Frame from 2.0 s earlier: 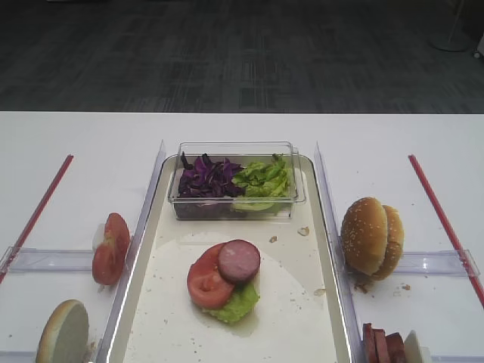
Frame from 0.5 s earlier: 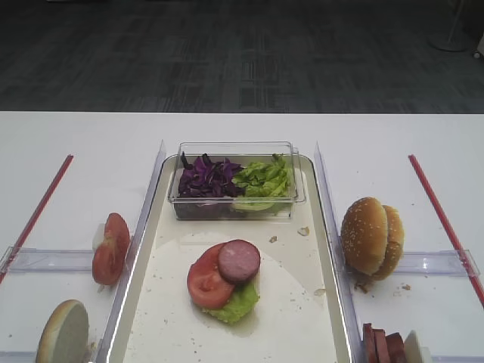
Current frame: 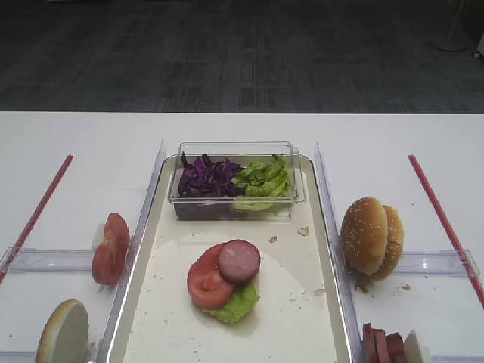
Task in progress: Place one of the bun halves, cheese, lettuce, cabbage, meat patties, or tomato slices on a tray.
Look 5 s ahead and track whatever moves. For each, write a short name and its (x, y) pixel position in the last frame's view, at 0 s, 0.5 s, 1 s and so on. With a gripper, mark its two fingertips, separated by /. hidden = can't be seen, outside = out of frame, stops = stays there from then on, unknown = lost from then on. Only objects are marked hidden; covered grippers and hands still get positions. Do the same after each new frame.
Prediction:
robot's left gripper: outside outside outside outside outside outside outside outside outside/(32, 185) (4, 170)/(46, 169) (50, 167)/(91, 167)

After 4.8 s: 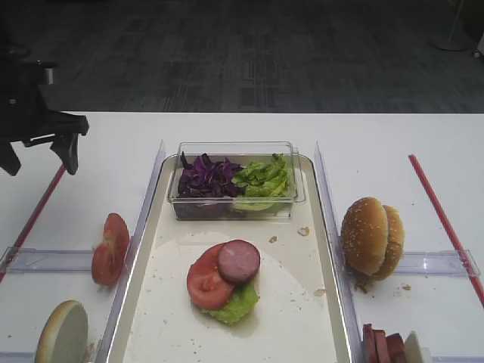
shredded purple cabbage clump: (207, 175) (207, 175) (207, 175) (207, 175) (207, 175) (207, 178) (206, 180) (206, 179) (206, 179) (207, 182) (207, 185)
robot's left gripper: (26, 170)/(68, 169) (101, 153)/(141, 153) (159, 162)/(199, 167) (191, 159)/(231, 166) (190, 180)/(226, 189) (197, 186)/(231, 195) (201, 188)/(224, 194) (200, 186)/(221, 192) (197, 186)/(220, 191) (200, 187)/(223, 193) (201, 197)/(224, 202)

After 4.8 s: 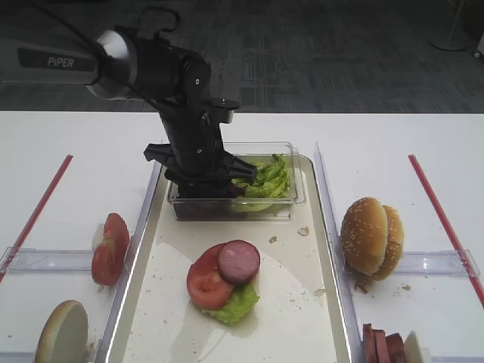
shredded purple cabbage clump: (207, 185) (208, 186) (208, 186) (207, 183) (205, 170) (202, 157) (203, 157) (208, 166) (218, 174) (224, 186) (223, 223)
robot's left gripper: (201, 197)/(224, 202) (204, 197)/(220, 200) (207, 198)/(212, 199) (206, 194)/(207, 194) (202, 170)/(202, 170) (199, 152)/(199, 152) (193, 157)/(193, 157) (199, 163)/(199, 163) (214, 169)/(214, 169) (223, 174)/(223, 174) (211, 224)/(211, 224)

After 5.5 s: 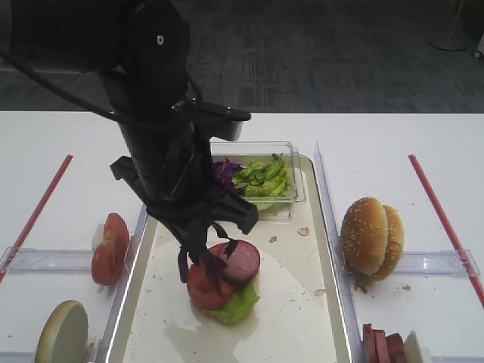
shredded purple cabbage clump: (206, 256) (220, 274) (223, 275) (226, 276) (227, 277) (225, 278) (224, 277) stops
robot's left gripper: (197, 249)/(197, 249) (212, 261)/(212, 261) (218, 262)/(218, 262) (219, 260)/(219, 260) (220, 271)/(220, 271) (215, 267)/(227, 271) (205, 255)/(241, 271) (202, 254)/(245, 272) (204, 250)/(247, 269) (202, 227)/(244, 246) (205, 215)/(248, 234)

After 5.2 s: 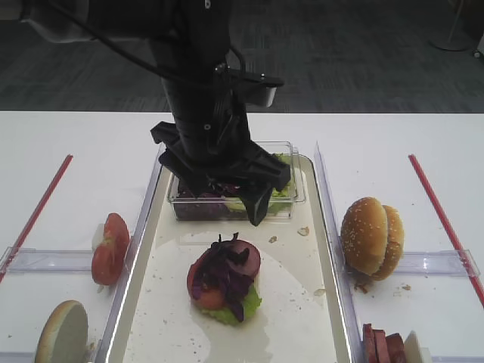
robot's left gripper: (211, 200)/(254, 218) (205, 190)/(249, 209) (108, 147)/(150, 158) outside/(42, 136) outside/(40, 136) outside/(5, 187) outside outside outside outside outside

